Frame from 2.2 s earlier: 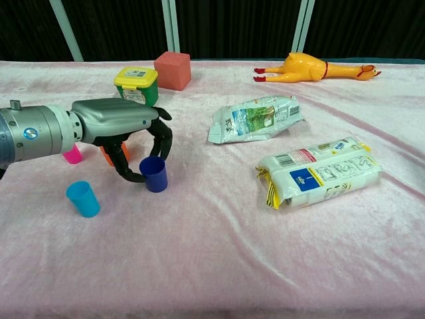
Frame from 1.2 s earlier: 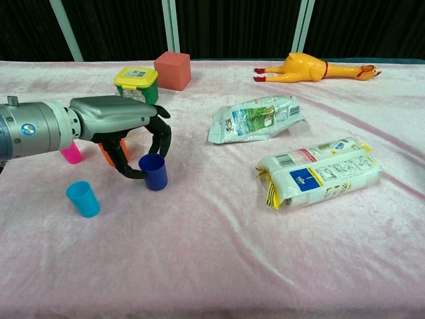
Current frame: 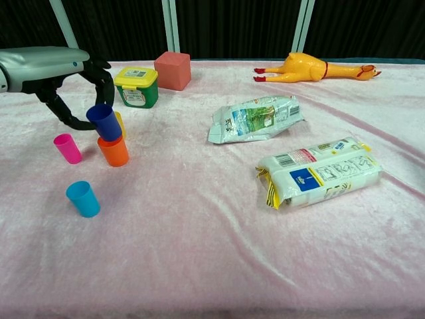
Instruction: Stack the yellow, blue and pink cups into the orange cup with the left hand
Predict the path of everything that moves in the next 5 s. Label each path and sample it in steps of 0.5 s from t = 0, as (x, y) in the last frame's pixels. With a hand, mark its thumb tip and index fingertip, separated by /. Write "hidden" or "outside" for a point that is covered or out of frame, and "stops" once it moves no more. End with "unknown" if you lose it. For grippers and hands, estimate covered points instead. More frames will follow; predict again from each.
dark blue cup: (104, 122) (109, 135) (114, 147) stops
yellow cup: (114, 126) (114, 126) (114, 126) (114, 126) (114, 126) (117, 126) (115, 115) (110, 112) (108, 119) (109, 129) (114, 145)
left robot hand: (96, 126)/(99, 106) (95, 137)/(105, 113) (87, 136)/(108, 104) (87, 123)/(102, 96) (103, 126)/(110, 108) (113, 128)/(114, 113) (113, 118)/(111, 102) (108, 114)/(106, 97) (104, 121)/(104, 102) (102, 132)/(107, 110) (87, 144)/(113, 110)

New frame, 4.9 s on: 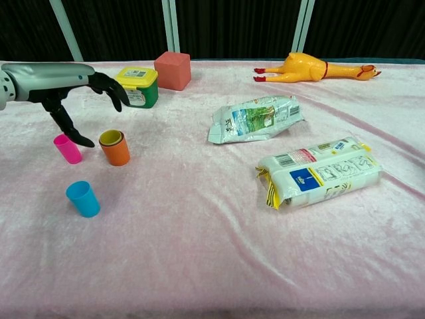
light blue cup: (83, 199) (83, 199) (83, 199) (82, 196) (78, 191) (80, 131) (102, 115) (107, 129) (114, 144) stops
left robot hand: (94, 146)/(120, 112) (56, 163)/(86, 126) (43, 201)/(76, 164) (67, 207)/(88, 179) (73, 197)/(79, 175) (74, 136)/(78, 114) (99, 119)/(100, 99) (93, 127)/(103, 101) (70, 135)/(101, 90) (28, 154)/(53, 120) (56, 154)/(66, 133)

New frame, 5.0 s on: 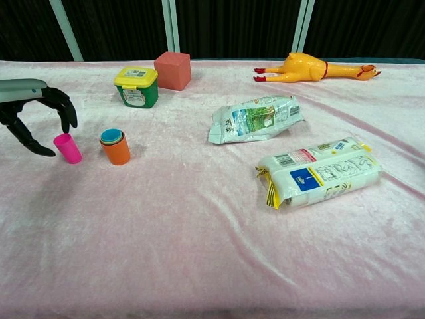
pink cup: (68, 149) (68, 148) (69, 133) (78, 115) (98, 123) (114, 131) (114, 131) (114, 131) (114, 131) (114, 143) (114, 143)
left robot hand: (56, 154)/(66, 133) (68, 151)/(69, 134) (70, 135)/(67, 118) (79, 118)/(76, 100) (98, 125)/(98, 107) (90, 140)/(116, 103) (84, 131)/(109, 94) (93, 136)/(123, 95) (96, 158)/(126, 123) (82, 160)/(106, 128) (46, 138)/(80, 86)

